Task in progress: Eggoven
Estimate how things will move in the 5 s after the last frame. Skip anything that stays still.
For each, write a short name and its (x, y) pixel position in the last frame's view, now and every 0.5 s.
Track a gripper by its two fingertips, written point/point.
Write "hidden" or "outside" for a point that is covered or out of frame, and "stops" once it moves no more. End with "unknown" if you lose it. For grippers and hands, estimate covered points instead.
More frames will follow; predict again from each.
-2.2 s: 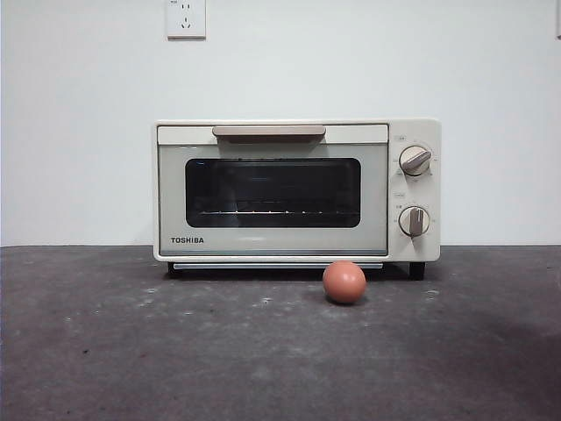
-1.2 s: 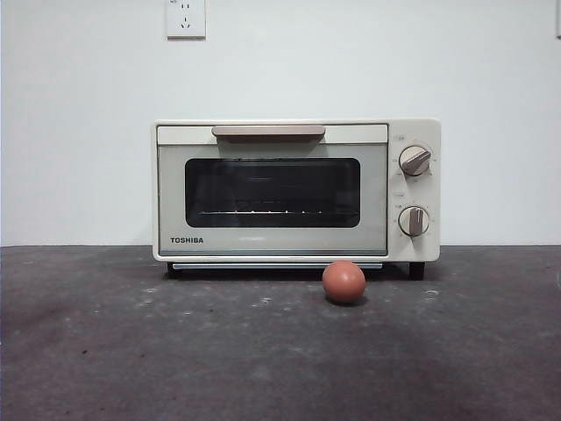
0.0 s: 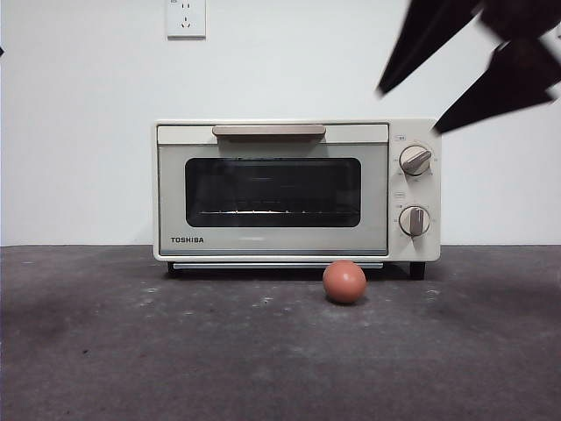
brown egg: (345, 282) (345, 282) (345, 282) (347, 282) (350, 266) (376, 147) (421, 25) hidden hidden hidden hidden
left gripper: (2, 53)/(3, 51) (2, 53)/(3, 51) (2, 53)/(3, 51) (2, 52)/(3, 50) (11, 52)/(15, 46) (109, 38)/(115, 30) (211, 64)/(216, 58) (243, 99)/(246, 93) (251, 118)/(255, 114) (252, 127)/(256, 122) (278, 134)/(282, 129)
right gripper: (380, 94)/(435, 132) (322, 214)/(381, 224) (310, 272)/(367, 274) (317, 290)/(365, 289) (324, 276)/(368, 273) (346, 157)/(395, 159) (391, 28)/(436, 33) outside outside outside outside

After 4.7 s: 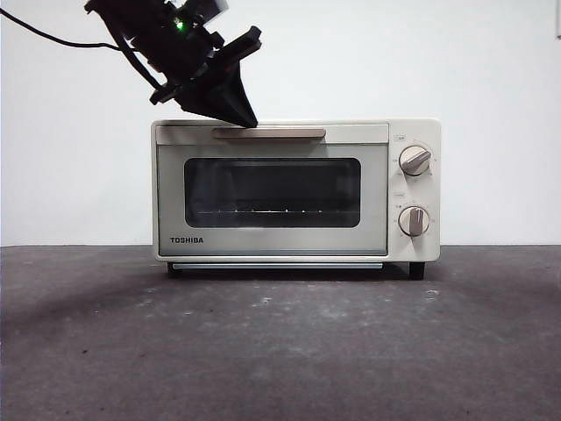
brown egg: hidden hidden (412, 15) (371, 84) (336, 173) (338, 199) (336, 197) (336, 201) stops
toaster oven door with window: (273, 189) (271, 206) (268, 249) (266, 268) stops
left gripper: (253, 128)/(258, 124) (273, 118)/(277, 112) (243, 69)/(248, 63) (144, 80)/(150, 73) (75, 114)/(81, 106) (86, 115)/(92, 108) (89, 115)/(96, 107) (92, 114)/(98, 107) (94, 114)/(100, 106) (96, 127)/(101, 119) (113, 227)/(118, 221)
right gripper: outside outside (378, 25)/(422, 40) (340, 89)/(384, 101) (312, 179)/(352, 185) (315, 206)/(353, 210) (314, 203)/(351, 207) (310, 201)/(350, 206) (308, 191)/(349, 197) (320, 130)/(360, 140) outside

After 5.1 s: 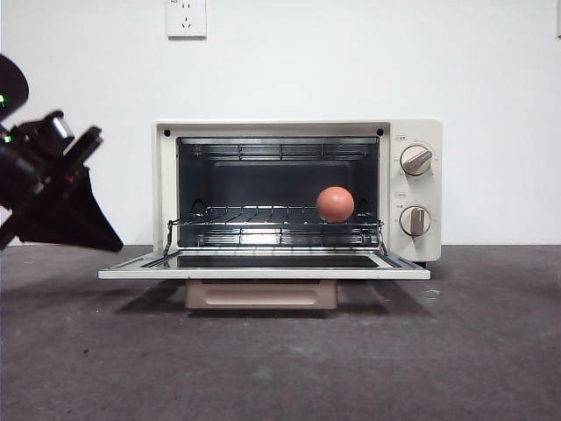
brown egg: (336, 204) (336, 204) (333, 193) (329, 197) stops
toaster oven door with window: (266, 268) (267, 267) (270, 210) (273, 190) stops
left gripper: (117, 252)/(123, 246) (134, 292)/(138, 285) (153, 240)/(157, 234) (171, 176)/(173, 171) (149, 121)/(153, 115) (114, 36)/(119, 28) (96, 18)/(102, 9) (96, 18)/(102, 9) (96, 13)/(102, 4) outside outside
right gripper: outside outside outside outside outside (416, 14)/(450, 39) (390, 41)/(397, 48) stops

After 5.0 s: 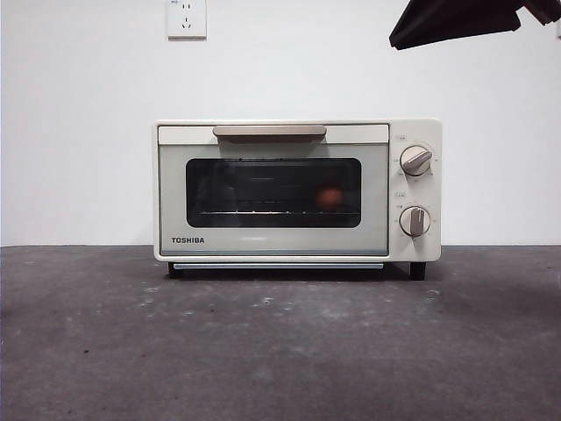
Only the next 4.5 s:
right gripper: (390, 41)/(397, 48) (390, 41)/(397, 48) (390, 41)/(397, 48) (390, 41)/(397, 48) (423, 24)/(429, 32) outside outside outside outside outside

